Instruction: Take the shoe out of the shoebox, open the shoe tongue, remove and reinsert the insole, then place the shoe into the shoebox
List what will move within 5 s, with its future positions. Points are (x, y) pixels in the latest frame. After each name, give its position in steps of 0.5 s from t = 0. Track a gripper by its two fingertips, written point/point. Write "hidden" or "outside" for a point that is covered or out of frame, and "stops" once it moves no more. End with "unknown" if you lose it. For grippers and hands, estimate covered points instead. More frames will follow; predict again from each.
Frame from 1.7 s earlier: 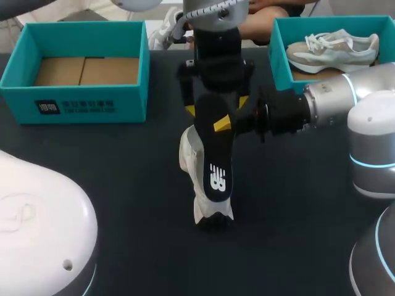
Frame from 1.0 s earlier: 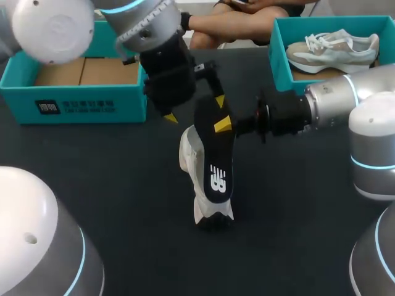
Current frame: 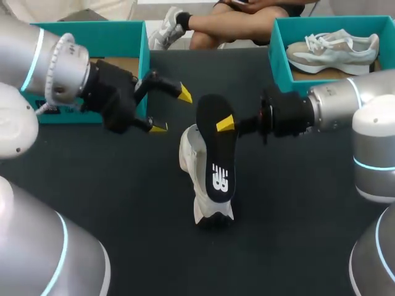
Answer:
black insole: (218, 146) (219, 146) (218, 147) (211, 150) (207, 150) (205, 150) (204, 151) (197, 150) (181, 140) (175, 138) (179, 147)
robot's left gripper: (189, 103)/(167, 128) (189, 105)/(176, 132) (187, 111)/(178, 137) (195, 116)/(191, 134) (204, 122)/(202, 131) (209, 124)/(208, 129) (209, 125)/(209, 128) (203, 125)/(203, 127) (194, 121)/(194, 124) (190, 119)/(191, 122) (190, 119)/(190, 122)
robot's right gripper: (217, 132)/(217, 133) (218, 134)/(218, 135) (218, 133)/(218, 134) (211, 137)/(211, 138) (205, 136)/(205, 137) (204, 135)/(204, 136) (204, 134)/(205, 139) (219, 125)/(221, 143) (229, 135)/(230, 136) (232, 135)/(232, 133) (236, 140)/(235, 123)

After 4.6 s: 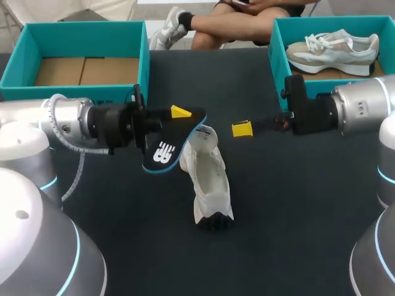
black insole: (175, 138) (180, 149) (185, 161) (190, 175) (196, 198) (200, 206) (203, 207) (206, 204) (210, 201) (211, 200) (208, 198)
robot's left gripper: (190, 119)/(190, 122) (190, 119)/(190, 122) (193, 125)/(193, 128) (207, 153)/(207, 156) (210, 177)/(210, 180) (213, 186)/(213, 188) (214, 186)/(214, 189) (212, 185)/(212, 188) (216, 185)/(216, 188) (220, 186)/(220, 189) (216, 186)/(216, 189)
robot's right gripper: (232, 135)/(233, 132) (236, 142)/(234, 122) (238, 150)/(231, 118) (241, 166)/(234, 131) (240, 187)/(236, 153) (238, 193)/(234, 160) (238, 191)/(234, 158) (233, 192)/(230, 160) stops

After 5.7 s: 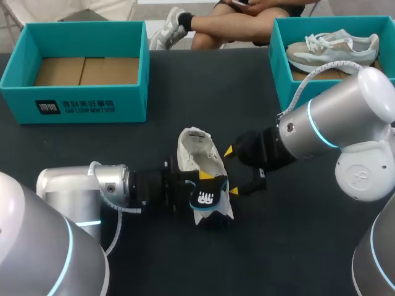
black insole: (208, 190) (210, 184) (220, 192) (221, 196) (217, 191) (219, 188) (223, 186) (217, 183) (212, 180) (214, 181) (212, 177)
robot's left gripper: (213, 181)/(213, 183) (212, 173)/(213, 183) (213, 173)/(213, 184) (213, 182)/(213, 188) (208, 182)/(208, 184) (206, 176)/(206, 185) (214, 180)/(214, 186) (211, 187)/(210, 190) (208, 181)/(208, 183) (212, 177)/(211, 188) (214, 185)/(214, 187)

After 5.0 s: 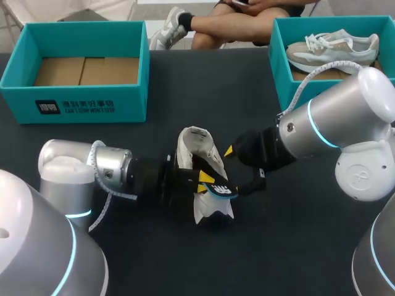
robot's left gripper: (214, 185)/(214, 187) (209, 183)/(209, 185) (214, 179)/(213, 188) (213, 187)/(213, 188) (208, 182)/(208, 186) (215, 185)/(214, 190) (208, 186)/(208, 187) (210, 182)/(209, 190) (215, 188)/(214, 189) (212, 184)/(210, 192) (210, 170)/(204, 194)

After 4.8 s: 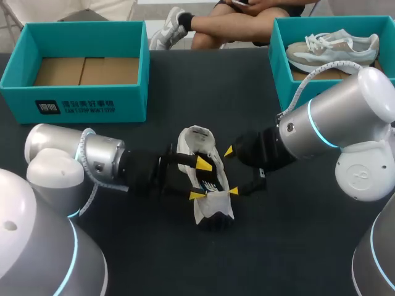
robot's left gripper: (211, 173)/(206, 194) (208, 165)/(200, 189) (203, 147)/(184, 178) (204, 146)/(184, 177) (200, 139)/(174, 165) (205, 141)/(184, 150) (197, 145)/(197, 145) (199, 163)/(199, 163) (206, 179)/(205, 179) (207, 179)/(206, 179) (205, 186)/(204, 186)
robot's right gripper: (232, 193)/(228, 161) (232, 193)/(228, 161) (243, 188)/(239, 158) (266, 167)/(257, 137) (290, 150)/(281, 118) (294, 150)/(284, 118) stops

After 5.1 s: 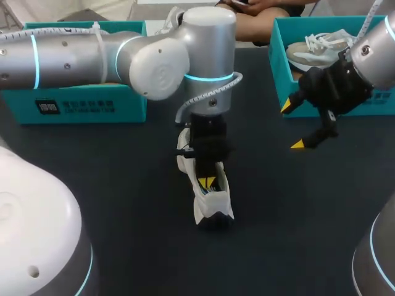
robot's left gripper: (205, 188)/(205, 188) (206, 193)/(205, 193) (198, 194)/(198, 194) (205, 200)/(205, 200) (208, 200)/(207, 200) (215, 201)/(214, 201) (207, 189)/(206, 189) (196, 188)/(195, 189) (202, 195)/(202, 195) (209, 194)/(209, 195) (213, 193)/(213, 193)

